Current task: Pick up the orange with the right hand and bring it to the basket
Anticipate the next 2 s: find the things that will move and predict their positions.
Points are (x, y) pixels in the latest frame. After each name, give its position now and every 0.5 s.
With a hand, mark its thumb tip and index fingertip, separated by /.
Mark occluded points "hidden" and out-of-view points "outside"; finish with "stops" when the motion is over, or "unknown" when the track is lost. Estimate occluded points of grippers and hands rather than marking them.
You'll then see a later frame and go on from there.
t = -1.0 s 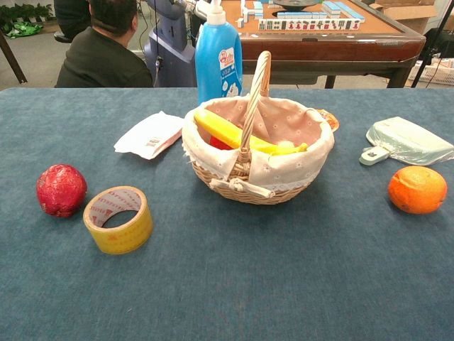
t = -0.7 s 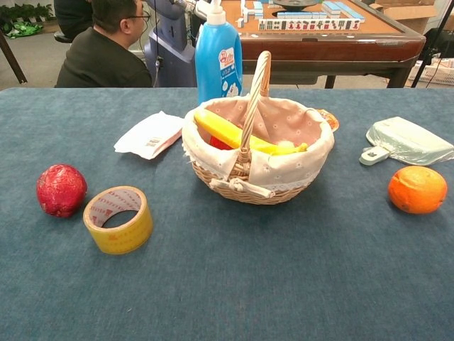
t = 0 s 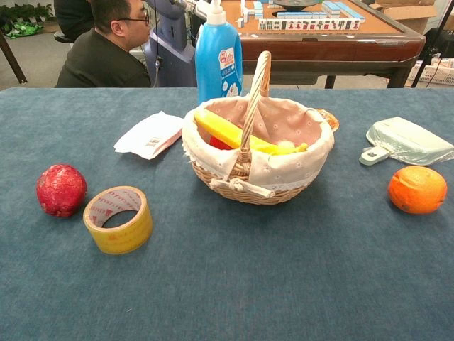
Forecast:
orange: (417, 190) (417, 190) (407, 188) (372, 131) (321, 96)
right robot hand: outside (453, 192)/(411, 140) (426, 203)/(395, 163) (389, 148)/(365, 106) (338, 113)/(314, 66)

